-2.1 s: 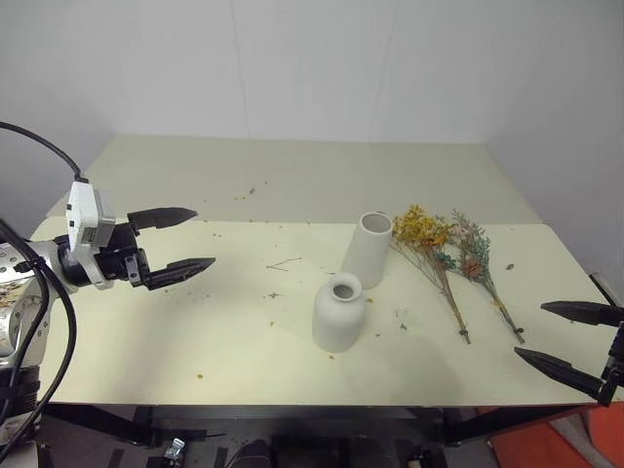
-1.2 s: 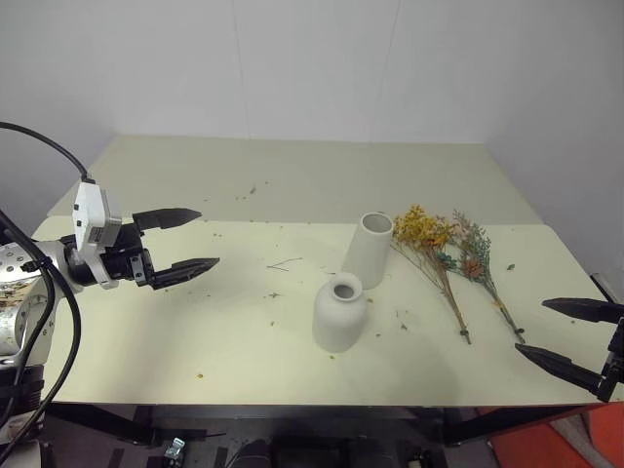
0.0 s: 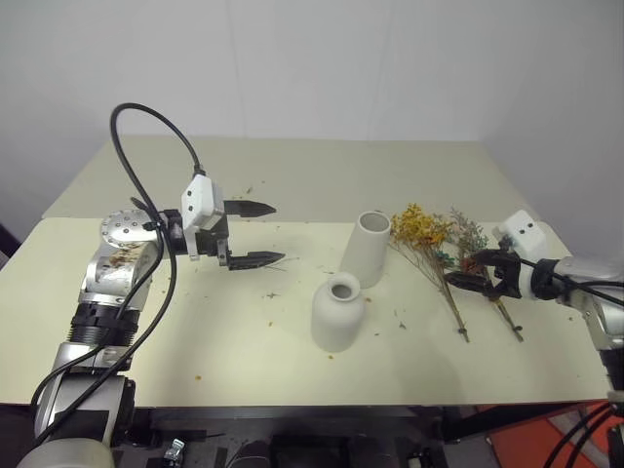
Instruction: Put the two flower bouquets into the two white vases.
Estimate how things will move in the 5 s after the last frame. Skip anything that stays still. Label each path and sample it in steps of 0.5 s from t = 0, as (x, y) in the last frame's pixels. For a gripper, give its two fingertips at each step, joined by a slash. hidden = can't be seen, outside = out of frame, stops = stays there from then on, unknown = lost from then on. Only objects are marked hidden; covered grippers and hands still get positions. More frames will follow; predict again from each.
yellow flower bouquet: (430, 255) (430, 255) (430, 255) (420, 256) (426, 228) (441, 147) (435, 67) (398, 77) (393, 90) (383, 114) (372, 147)
left gripper: (276, 211)/(286, 255) (276, 223)/(284, 266) (275, 227)/(283, 271) (272, 231)/(279, 275) (271, 230)/(279, 273) (268, 228)/(278, 271) (264, 228)/(275, 270) stops
right gripper: (469, 256)/(444, 277) (451, 270)/(427, 284) (433, 280)/(423, 286) (426, 283)/(422, 286) (440, 255)/(435, 258) (450, 185)/(445, 188) (426, 115)/(420, 117) (387, 129)/(381, 131) (385, 155)/(379, 158) (388, 166)/(374, 171) (398, 173)/(371, 181)

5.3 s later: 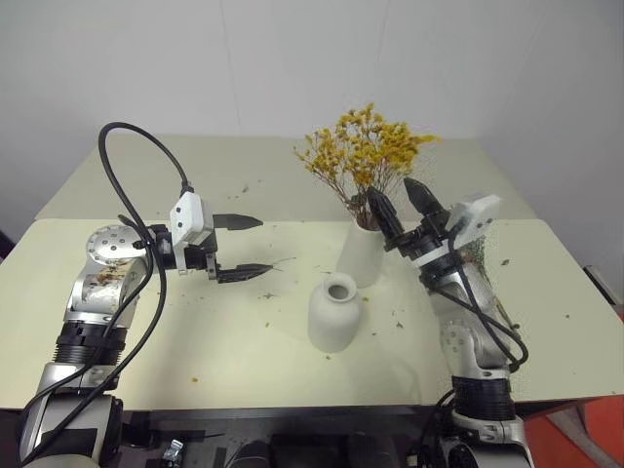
green bouquet with pinecone: (477, 265) (477, 265) (477, 265) (477, 265) (476, 264) (486, 252) (476, 207) (444, 166) (411, 125) (406, 124) (380, 155)
left gripper: (263, 223)/(273, 266) (269, 221)/(279, 266) (281, 230)/(284, 280) (289, 242)/(289, 293) (289, 247)/(289, 298) (288, 245)/(289, 294) (285, 242)/(286, 292) (283, 242)/(285, 290) (282, 241)/(284, 289) stops
right gripper: (405, 177)/(369, 187) (475, 200)/(435, 212) (503, 256)/(468, 269) (504, 277)/(472, 288) (485, 280)/(475, 284) (489, 272)/(485, 275) (463, 246)/(459, 249) (414, 225)/(408, 228) (364, 204)/(358, 208) (355, 201)/(349, 205) (342, 225)/(336, 228)

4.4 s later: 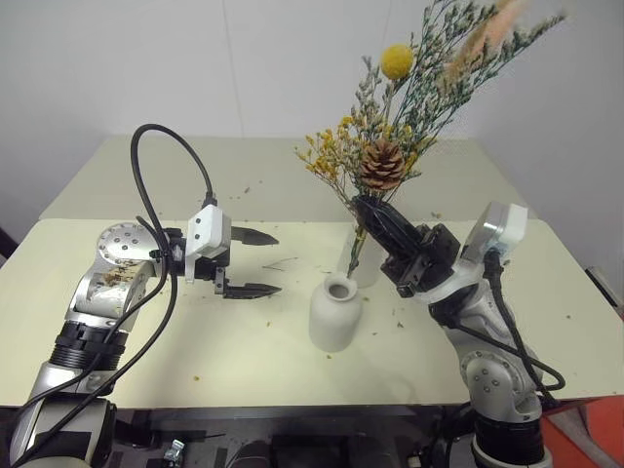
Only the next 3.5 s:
green bouquet with pinecone: (411, 117) (382, 150) (370, 175) (379, 224) (395, 272) (387, 267) (378, 262) (373, 259)
left gripper: (279, 243)/(282, 289) (278, 242)/(281, 289) (278, 238)/(282, 285) (278, 246)/(278, 293) (277, 253)/(275, 300) (264, 257)/(263, 305) (251, 262)/(251, 309) (242, 258)/(242, 307)
right gripper: (358, 196)/(352, 200) (343, 221)/(337, 225) (335, 238)/(330, 241) (338, 240)/(322, 259) (344, 249)/(323, 281) (413, 259)/(391, 295) (482, 270)/(459, 309) (533, 278)/(508, 317)

